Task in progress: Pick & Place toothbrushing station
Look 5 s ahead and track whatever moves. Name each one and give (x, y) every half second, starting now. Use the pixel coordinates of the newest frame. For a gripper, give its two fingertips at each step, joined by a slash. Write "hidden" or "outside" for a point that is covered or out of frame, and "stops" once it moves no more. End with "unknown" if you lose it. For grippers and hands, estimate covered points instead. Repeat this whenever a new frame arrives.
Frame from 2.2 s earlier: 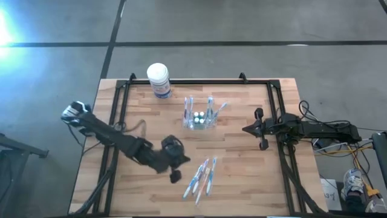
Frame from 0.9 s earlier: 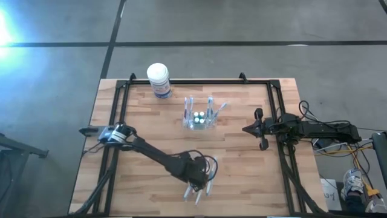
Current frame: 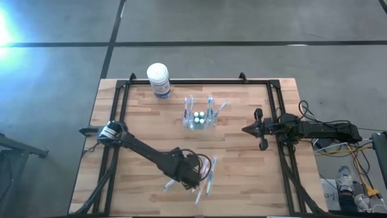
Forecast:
blue and white toothbrush: (178, 178) (178, 178) (177, 177) (177, 176) hidden (164, 156) (148, 141) (146, 135) stops
robot's left gripper: (186, 164)/(191, 173) (185, 167)/(189, 177) (183, 167)/(186, 176) (186, 172)/(187, 173) (192, 167)/(192, 167) (167, 156)/(167, 156) (148, 133)/(148, 133) stops

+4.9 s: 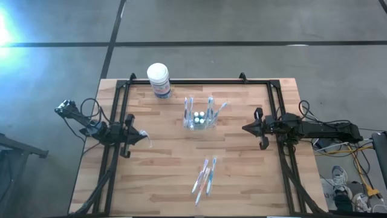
blue and white toothbrush: (147, 137) (147, 130) (148, 122) (171, 114) (185, 111) (188, 112) (189, 113) (189, 114) stops
robot's left gripper: (148, 137)/(148, 137) (144, 126)/(144, 126) (148, 123)/(148, 123) (172, 107)/(172, 107) (186, 108)/(186, 108) (189, 107)/(189, 107) (191, 110)/(191, 110) (191, 112)/(191, 112) (187, 112)/(187, 112) (187, 113)/(188, 114) (187, 111)/(188, 116)

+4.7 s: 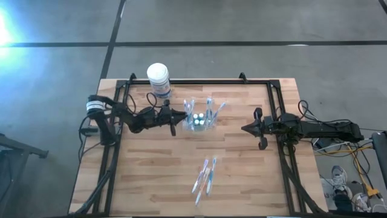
robot's left gripper: (187, 113)/(188, 115) (187, 111)/(188, 116) (187, 111)/(188, 117) (183, 108)/(184, 115) (162, 117)/(162, 118) (153, 122)/(153, 122) (155, 124)/(155, 124) stops
robot's right gripper: (241, 128)/(241, 128) (241, 128)/(241, 128) (241, 128)/(241, 128) (241, 128)/(241, 128) (241, 129)/(241, 129) (241, 129)/(241, 129) (241, 129)/(241, 129) (241, 129)/(241, 129) (242, 128)/(242, 128) (234, 138)/(234, 138) (216, 156)/(217, 156)

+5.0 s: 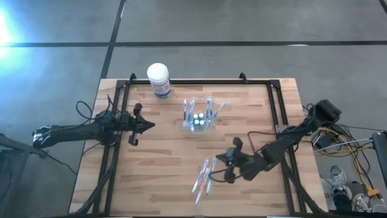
blue and white toothbrush: (211, 176) (211, 176) (211, 176) (211, 176) hidden (213, 174) (214, 174) (213, 172) (212, 166) (221, 158) (229, 151)
robot's right gripper: (216, 156)/(217, 156) (208, 168)/(208, 168) (206, 176)/(209, 171) (212, 173)/(218, 168) (216, 170)/(222, 165) (216, 167)/(221, 163) (215, 168)/(220, 164) (216, 167)/(218, 165) (216, 164)/(216, 164) (216, 165)/(216, 165) (226, 155)/(226, 154)

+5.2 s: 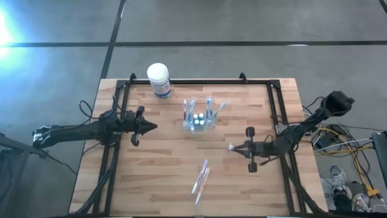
blue and white toothbrush: (232, 148) (247, 140) (250, 137) (250, 131) (246, 119) (235, 114) (223, 109) (216, 108) (212, 109) stops
robot's right gripper: (231, 150)/(231, 150) (244, 141)/(244, 141) (249, 140)/(249, 140) (248, 139)/(248, 139) (245, 120)/(245, 120) (233, 115)/(233, 115) (219, 107)/(219, 107) (214, 105)/(214, 105) (210, 105)/(210, 105) (209, 110)/(209, 109) (208, 113)/(208, 113)

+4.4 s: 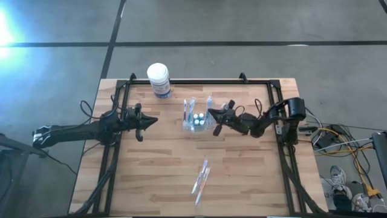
robot's right gripper: (208, 109)/(208, 109) (207, 113)/(207, 113) (209, 115)/(210, 115) (211, 117)/(211, 117) (211, 117)/(211, 117) (214, 118)/(217, 114) (224, 125)/(226, 120) (231, 131)/(231, 131) (236, 132)/(236, 132) (237, 137)/(237, 137) (240, 136)/(239, 135)

